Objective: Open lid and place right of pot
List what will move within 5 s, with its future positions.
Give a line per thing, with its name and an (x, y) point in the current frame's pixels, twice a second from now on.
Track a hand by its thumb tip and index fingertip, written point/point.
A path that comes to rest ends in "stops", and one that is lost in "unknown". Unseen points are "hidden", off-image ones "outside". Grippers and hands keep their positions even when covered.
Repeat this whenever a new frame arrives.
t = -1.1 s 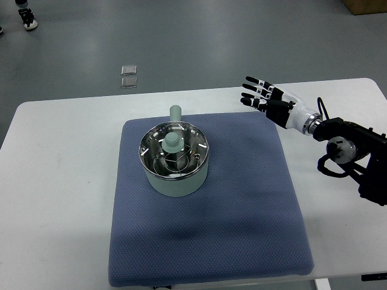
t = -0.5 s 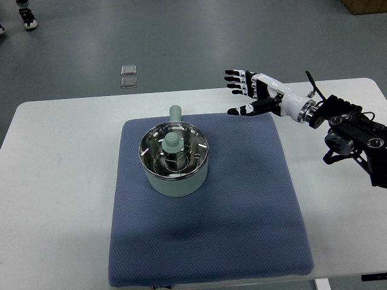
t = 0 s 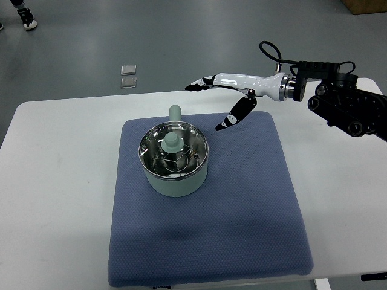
glass lid with green knob: (174, 150) (174, 150) (174, 150) (174, 150) (173, 150) (173, 149) (175, 147) (175, 143) (173, 136) (177, 118) (223, 129)
white and black robot hand: (216, 129)/(186, 89) (195, 143)/(149, 118) (190, 142)/(141, 126) (188, 143)/(153, 138) (180, 142)/(158, 141) (179, 140)/(161, 141) (182, 136)/(164, 137) (182, 131)/(165, 131) (181, 124)/(163, 124) (187, 105)/(168, 104) (231, 119)/(215, 115)

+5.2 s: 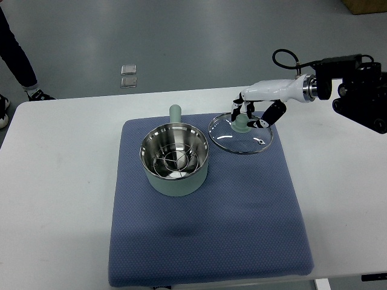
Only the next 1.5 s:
glass lid with green knob: (241, 133) (246, 148) stops
white and black robot hand: (248, 124)/(233, 120) (249, 132)/(234, 111) (242, 116)/(232, 88) (245, 105)/(242, 97)

